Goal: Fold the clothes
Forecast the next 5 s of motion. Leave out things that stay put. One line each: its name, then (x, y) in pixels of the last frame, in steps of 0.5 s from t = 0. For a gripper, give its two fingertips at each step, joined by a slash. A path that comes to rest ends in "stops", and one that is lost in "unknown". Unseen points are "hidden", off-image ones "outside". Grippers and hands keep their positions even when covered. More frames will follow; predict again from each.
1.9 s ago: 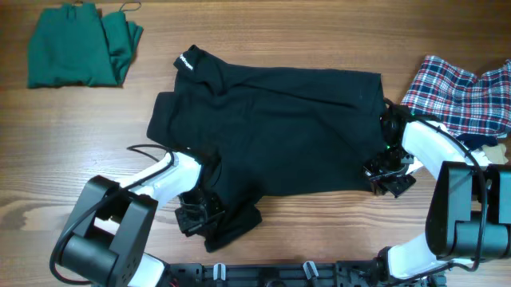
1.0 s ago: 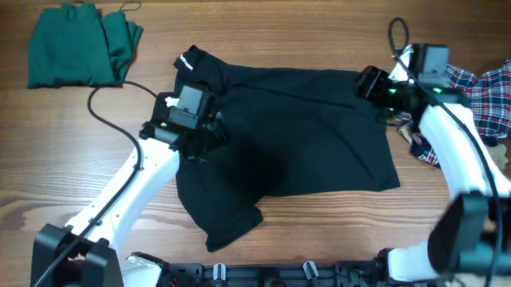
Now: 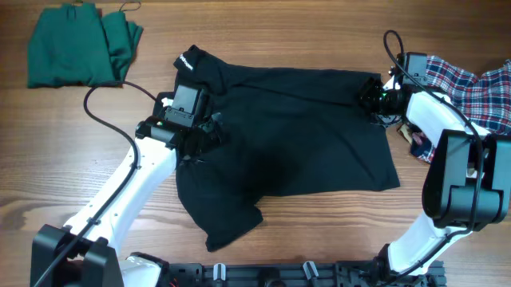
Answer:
robot's left gripper: (189, 148)/(223, 132) (189, 148)/(223, 132) (189, 149)/(223, 132) (190, 149)/(223, 133) (207, 146)/(242, 135) (208, 112)/(241, 100) (206, 85)/(232, 71) (208, 79)/(231, 62) (215, 83)/(235, 65) (219, 83)/(232, 72) (218, 84)/(231, 73)
robot's right gripper: (353, 94)/(370, 111) (359, 99)/(364, 104) (365, 75)/(366, 75) (370, 43)/(370, 44) (364, 42)/(382, 59) (366, 41)/(394, 58) (361, 43)/(387, 56) (360, 41)/(384, 54) (360, 37)/(385, 50) (356, 46)/(377, 59) (360, 52)/(378, 68)

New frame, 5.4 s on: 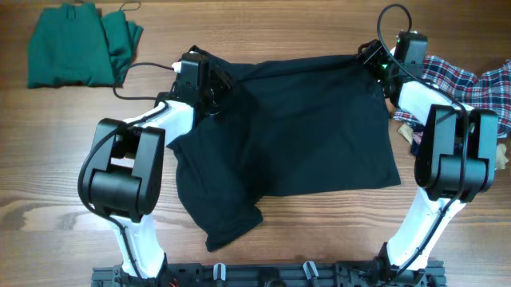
robot's left gripper: (218, 85)/(231, 74) (218, 86)/(231, 74) (218, 87)/(231, 75) (222, 84)/(227, 79) (225, 90)/(225, 90) (223, 89)/(223, 89) (216, 96)/(216, 96) (194, 103)/(204, 97) (189, 105)/(213, 93) (200, 105)/(223, 93) (212, 101)/(219, 98)
robot's right gripper: (361, 48)/(377, 64) (362, 48)/(381, 60) (360, 53)/(377, 61) (362, 59)/(366, 61) (369, 55)/(373, 57) (368, 64)/(371, 66) (380, 62)/(385, 65) (389, 68)/(393, 70) (360, 63)/(374, 69) (357, 74)/(373, 81) (361, 76)/(368, 80)

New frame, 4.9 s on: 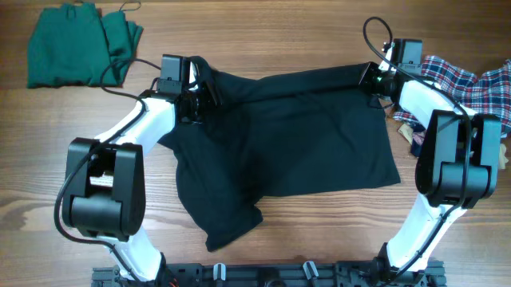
robot's left gripper: (207, 104)/(224, 95) (216, 105)/(216, 105) (215, 105)/(215, 105) (216, 110)/(216, 110) (215, 115)/(215, 115) (209, 127)/(211, 125) (190, 123)/(219, 110) (235, 91)/(235, 91) (216, 102)/(216, 102) (199, 102)/(200, 101) (228, 93)/(229, 92)
robot's right gripper: (359, 76)/(370, 81) (373, 78)/(373, 78) (373, 78)/(373, 78) (375, 76)/(376, 76) (380, 82)/(380, 82) (382, 87)/(383, 88) (388, 74)/(405, 83) (350, 73)/(350, 73) (352, 88)/(353, 88) (363, 90)/(369, 91) (364, 88)/(369, 89)

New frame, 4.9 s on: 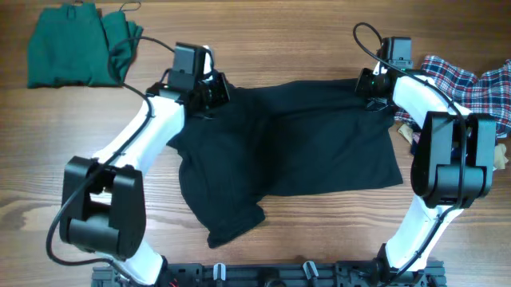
robot's left gripper: (226, 90)/(228, 89) (208, 99)/(210, 98) (176, 99)/(177, 98) (158, 89)/(173, 82) (159, 154)/(188, 139) (171, 218)/(204, 193) (198, 233)/(221, 210) (205, 235)/(221, 218) (220, 223)/(220, 223) stops
robot's right gripper: (364, 88)/(369, 89) (364, 88)/(368, 89) (364, 88)/(370, 90) (369, 50)/(406, 58) (379, 78)/(419, 93) (386, 88)/(425, 108) (396, 93)/(433, 118) (407, 95)/(442, 121) (397, 129)/(428, 155) (385, 147)/(411, 177) (382, 164)/(406, 196)

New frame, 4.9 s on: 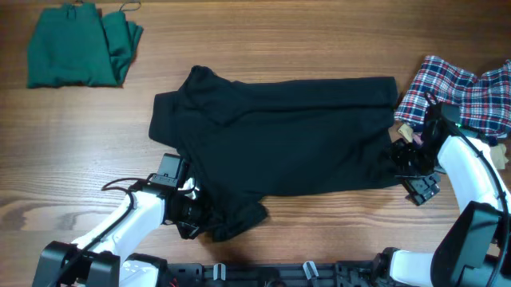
black t-shirt: (271, 142) (270, 140) (269, 139) (269, 137) (267, 130) (268, 120) stops
robot's left gripper: (222, 222)/(222, 222) (222, 222)/(222, 222) (222, 220)/(222, 220) (224, 201)/(224, 201) (211, 168)/(211, 168) (195, 142)/(195, 142) (190, 132)/(190, 132) (182, 125)/(183, 125) (175, 128)/(186, 122) (184, 133)/(195, 129) (217, 162)/(217, 162)
robot's right gripper: (383, 163)/(407, 195) (373, 157)/(395, 187) (380, 166)/(384, 171) (382, 158)/(382, 158) (385, 140)/(385, 141) (388, 126)/(388, 126) (382, 109)/(382, 109) (380, 105)/(380, 106) (367, 94)/(389, 116) (376, 89)/(401, 105) (377, 123)/(377, 123)

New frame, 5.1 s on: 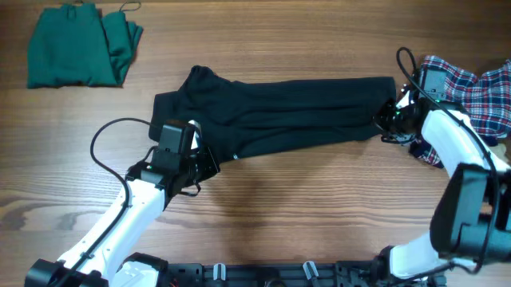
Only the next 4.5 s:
robot's left gripper: (217, 162)/(217, 162) (218, 162)/(218, 162) (217, 162)/(218, 162) (221, 141)/(221, 141) (220, 143)/(221, 143) (220, 143)/(222, 143) (213, 145)/(228, 140) (210, 145)/(232, 138) stops
robot's right gripper: (375, 124)/(376, 124) (368, 101)/(368, 101) (371, 91)/(371, 91) (318, 93)/(318, 93) (330, 93)/(336, 94) (366, 94)/(379, 97) (371, 82)/(410, 95) (365, 101)/(400, 107) (359, 105)/(392, 109) (367, 108)/(369, 108)

